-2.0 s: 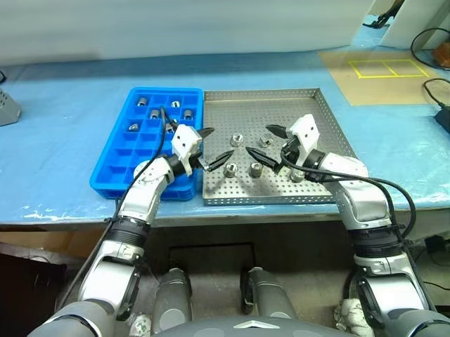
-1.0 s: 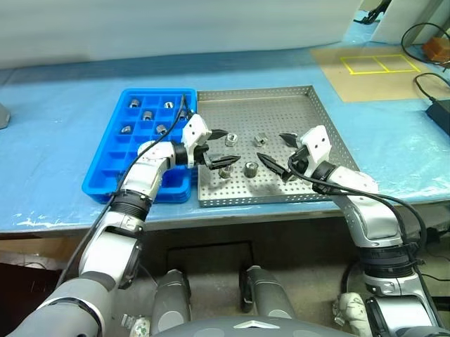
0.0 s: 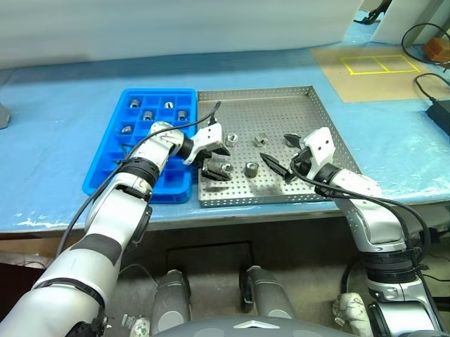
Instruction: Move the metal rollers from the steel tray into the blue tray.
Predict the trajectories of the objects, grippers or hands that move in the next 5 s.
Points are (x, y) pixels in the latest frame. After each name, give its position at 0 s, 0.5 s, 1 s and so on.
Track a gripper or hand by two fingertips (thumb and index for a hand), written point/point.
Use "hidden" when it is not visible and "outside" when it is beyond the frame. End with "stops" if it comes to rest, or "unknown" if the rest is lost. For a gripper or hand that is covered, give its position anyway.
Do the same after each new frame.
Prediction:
metal roller: (226, 171) (225, 171) (224, 172) (221, 116) (159, 112) (124, 142) (128, 156) (123, 158) (113, 162) (107, 165) (106, 166)
metal roller: (231, 140) (231, 140) (231, 140) (233, 140) (238, 140) (243, 140) (243, 140) (239, 140) (230, 140) (226, 140) (219, 131)
metal roller: (251, 169) (251, 169) (251, 169) (252, 170) (258, 171) hidden (263, 171) (258, 170) (251, 169) (246, 168) (245, 168)
metal roller: (292, 140) (292, 140) (292, 140) (295, 140) (301, 143) (306, 144) (306, 144) hidden (290, 138) (286, 137) (285, 137)
perforated steel tray: (269, 145) (269, 145) (269, 145) (271, 145) (276, 147) (283, 148) (282, 147) (277, 146) (268, 144) (263, 143) (262, 143)
left gripper: (231, 154)/(231, 179) (229, 161)/(230, 181) (228, 166)/(229, 183) (224, 109)/(232, 121) (155, 106)/(168, 110) (120, 136)/(131, 138) (112, 138)/(136, 139) (176, 120)/(201, 130) (206, 120)/(230, 126) (218, 129)/(239, 136) (220, 123)/(236, 129)
right gripper: (284, 136)/(259, 153) (284, 136)/(260, 153) (283, 137)/(259, 154) (257, 146)/(238, 168) (243, 140)/(229, 164) (236, 143)/(223, 167) (236, 144)/(224, 167) (254, 142)/(237, 164) (273, 146)/(252, 166) (282, 152)/(259, 170) (281, 152)/(258, 170)

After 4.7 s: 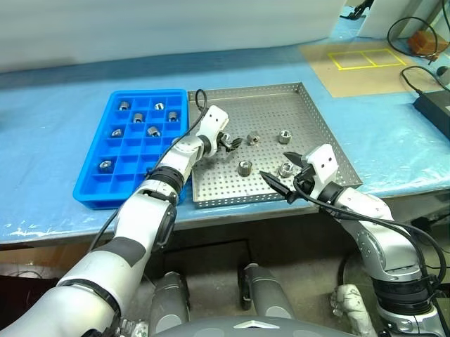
metal roller: (105, 166) (106, 166) (106, 166) (106, 166) hidden hidden hidden (116, 162) (101, 170) (91, 177) (89, 178)
metal roller: (224, 140) (217, 126) (210, 112) (194, 106) hidden hidden (156, 139) hidden (129, 150) (120, 154) (118, 155)
metal roller: (245, 168) (245, 168) (245, 168) (249, 169) hidden hidden (261, 170) (254, 169) (241, 168) (232, 166) (225, 155)
metal roller: (253, 138) (253, 139) (254, 139) (254, 139) hidden hidden (271, 141) (263, 140) (249, 138) (239, 138) (238, 138)
metal roller: (285, 169) (286, 169) (286, 170) (286, 170) hidden hidden hidden hidden (282, 169) (272, 166) (272, 165)
metal roller: (285, 137) (285, 137) (285, 137) (290, 138) (309, 145) (307, 144) (305, 143) hidden (280, 135) (268, 134) (267, 133)
perforated steel tray: (262, 143) (262, 143) (262, 143) (266, 144) (285, 148) (283, 148) (280, 147) (271, 145) (257, 143) (247, 143) (245, 143)
left gripper: (224, 132)/(243, 139) (216, 117)/(231, 122) (209, 101)/(219, 105) (192, 94)/(201, 96) (143, 116)/(153, 118) (144, 121)/(160, 123) (165, 113)/(186, 117) (216, 115)/(231, 123) (248, 151)/(254, 164) (245, 159)/(249, 169) (235, 148)/(240, 156)
right gripper: (283, 153)/(259, 171) (279, 151)/(257, 170) (275, 150)/(254, 168) (266, 147)/(247, 167) (238, 145)/(223, 168) (243, 146)/(228, 168) (252, 147)/(235, 168) (272, 156)/(252, 175) (293, 169)/(269, 187) (296, 169)/(273, 187) (290, 167)/(269, 186)

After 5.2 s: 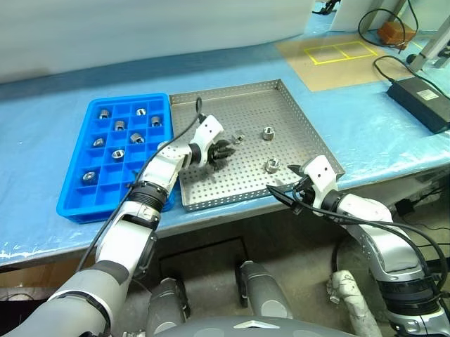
metal roller: (89, 178) (110, 165) hidden hidden hidden hidden (110, 165) (102, 167) (95, 169) (88, 173) (82, 177)
metal roller: (118, 155) hidden (160, 140) (159, 140) (158, 140) (150, 143) (138, 147) (130, 148) (123, 149) (115, 151) (110, 155)
metal roller: (222, 150) (186, 121) (154, 154) (142, 162) (145, 176) (139, 181) (129, 185) (122, 185) (116, 186) (109, 189) (103, 194)
metal roller: (238, 138) (258, 140) (274, 143) (276, 143) (275, 143) (267, 141) (256, 139) (246, 133) (236, 128) (230, 123) (234, 118)
metal roller: (272, 166) hidden hidden hidden hidden hidden (289, 169) (273, 156) (258, 143) (245, 134) (242, 135)
metal roller: (268, 133) (289, 138) (307, 144) (308, 145) (307, 145) (299, 142) (287, 138) (277, 129) (266, 120) (258, 114) (258, 114)
perforated steel tray: (245, 143) (266, 145) (283, 148) (284, 148) (283, 148) (275, 146) (264, 144) (254, 137) (244, 130) (235, 126) (234, 126)
left gripper: (231, 143)/(236, 150) (188, 107)/(200, 110) (156, 138)/(167, 145) (143, 147)/(155, 152) (137, 149)/(157, 154) (174, 136)/(196, 143) (217, 124)/(240, 133) (212, 126)/(234, 140) (208, 129)/(228, 146) (204, 130)/(224, 150) (204, 129)/(224, 149)
right gripper: (287, 166)/(266, 185) (259, 161)/(243, 184) (240, 164)/(228, 188) (236, 164)/(224, 188) (238, 164)/(227, 189) (258, 155)/(242, 178) (293, 143)/(268, 160) (282, 138)/(262, 155) (270, 132)/(257, 151) (262, 128)/(251, 148) (251, 146)/(235, 158)

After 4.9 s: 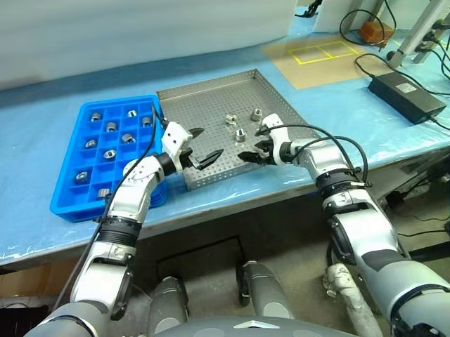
metal roller: (82, 177) (82, 176) (91, 172) (95, 169) (96, 167) (96, 167) hidden (121, 154) (124, 153) (125, 153) (135, 149)
metal roller: (110, 155) (111, 154) (120, 151) (123, 149) (126, 147) (128, 146) (138, 142) (149, 139) (152, 138) (153, 137) (162, 135)
metal roller: (103, 194) (103, 196) (111, 191) hidden hidden hidden hidden (137, 175) (139, 173) (140, 173) (149, 170)
metal roller: (231, 119) (243, 114) (256, 110) (266, 107) (273, 103) (283, 99) (301, 97) (317, 97) (321, 98) (322, 99) (334, 102)
metal roller: (240, 135) (247, 136) (254, 137) (250, 138) (239, 133) (212, 120) (181, 119) (165, 135) (170, 141) (174, 139) (173, 138)
metal roller: (257, 114) (264, 114) (269, 117) hidden hidden (279, 117) (290, 120) (301, 122) (304, 123) (306, 123) (317, 127)
perforated steel tray: (232, 126) (240, 126) (248, 126) (251, 126) (253, 126) (256, 126) (266, 127) (277, 129) (281, 129) (282, 130) (292, 132)
left gripper: (205, 129)/(224, 150) (204, 128)/(224, 149) (204, 128)/(223, 148) (194, 128)/(215, 148) (181, 125)/(203, 145) (156, 127)/(181, 147) (122, 147)/(152, 164) (100, 166)/(134, 181) (95, 175)/(130, 188) (94, 178)/(130, 190) (89, 183)/(128, 192)
right gripper: (255, 145)/(238, 155) (236, 153)/(223, 167) (259, 84)/(236, 91) (249, 116)/(234, 121) (235, 130)/(225, 133) (209, 115)/(200, 121) (175, 113)/(170, 122) (160, 130)/(155, 140) (166, 134)/(159, 144) (170, 132)/(163, 141) (169, 131)/(162, 140)

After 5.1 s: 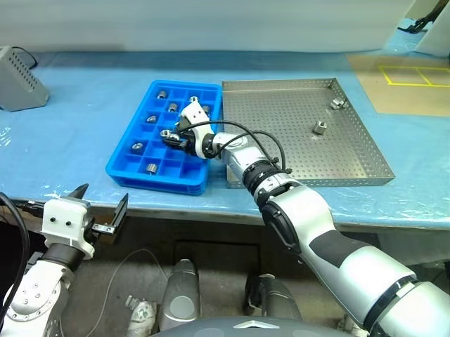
metal roller: (138, 147) (144, 145) (143, 145) (117, 156) (106, 161) (105, 162) stops
metal roller: (165, 134) (172, 133) (171, 133) (145, 140) (134, 143) (133, 143) stops
metal roller: (337, 103) (345, 106) (345, 105) (312, 96) (299, 92) (297, 92) hidden (283, 91) (261, 131) (249, 142) (244, 141)
metal roller: (174, 138) (181, 148) (181, 149) hidden hidden (146, 159) stops
metal roller: (320, 128) (327, 130) (326, 129) (298, 121) (287, 118) hidden (281, 116) (281, 116) hidden hidden hidden
perforated steel tray: (295, 133) (302, 135) (302, 134) (274, 129) (262, 126) (261, 126) (258, 126) stops
left gripper: (88, 184)/(127, 193) (89, 184)/(128, 193) (116, 166)/(151, 179) (156, 142)/(184, 158) (180, 131)/(204, 149) (187, 136)/(209, 154) (188, 136)/(209, 155) (188, 138)/(210, 157) (187, 137)/(210, 157) (186, 139)/(209, 158) (184, 139)/(207, 158)
right gripper: (169, 131)/(162, 140) (173, 128)/(160, 145) (174, 125)/(157, 142) (206, 102)/(187, 114) (235, 90)/(219, 101) (256, 93)/(252, 105) (268, 96)/(267, 111) (275, 99)/(272, 117) (271, 104)/(266, 122) (257, 107)/(248, 125) (247, 116)/(237, 130)
human hand: outside outside outside outside outside outside (357, 90)/(347, 79) (302, 89)/(293, 84) (261, 124)/(252, 124) (283, 128)/(274, 126) (311, 128)/(304, 129)

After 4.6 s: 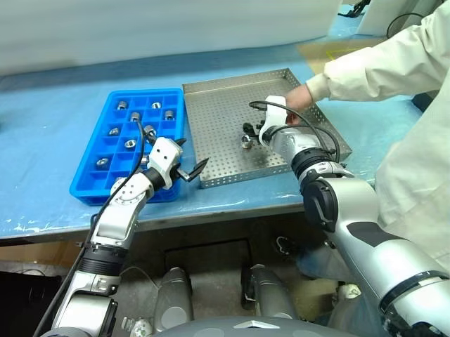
metal roller: (102, 164) (102, 164) (101, 164) (108, 160) (125, 152) (128, 151) (124, 152) (115, 156) (106, 161) (96, 166) (113, 157)
metal roller: (130, 145) (129, 145) (129, 145) (136, 142) (153, 137) (155, 136) (152, 137) (144, 140) (135, 143) (125, 147) (141, 140)
metal roller: (247, 142) (243, 140) (239, 139) (218, 128) (194, 121) (191, 127) (187, 140) (180, 143) (170, 146) (160, 149) (177, 143)
metal roller: (143, 160) (143, 160) (142, 160) hidden (165, 153) (166, 152) (164, 153) (160, 154) hidden hidden (157, 155)
metal roller: hidden hidden hidden hidden (297, 145) (299, 147) (300, 147) hidden hidden (245, 124) (195, 130)
perforated steel tray: (257, 126) (257, 126) (257, 126) (263, 127) (281, 129) (283, 130) (281, 129) (272, 128) (262, 127) (252, 126) (268, 127)
left gripper: (186, 139)/(209, 158) (183, 139)/(206, 158) (180, 140)/(204, 159) (152, 149)/(178, 166) (110, 168)/(144, 182) (109, 169)/(142, 182) (126, 161)/(157, 176) (156, 147)/(182, 164) (163, 144)/(188, 161) (170, 140)/(194, 159) (131, 156)/(160, 171)
right gripper: (255, 107)/(244, 126) (245, 118)/(235, 131) (236, 129)/(226, 136) (213, 122)/(204, 127) (189, 114)/(181, 121) (186, 111)/(175, 120) (206, 103)/(193, 115) (237, 99)/(226, 109) (239, 110)/(229, 117) (242, 120)/(233, 124) (187, 124)/(181, 135)
human hand: (290, 126)/(281, 124) (316, 129)/(310, 130) (343, 131)/(339, 136) (391, 188)/(387, 198) outside outside outside outside outside outside outside

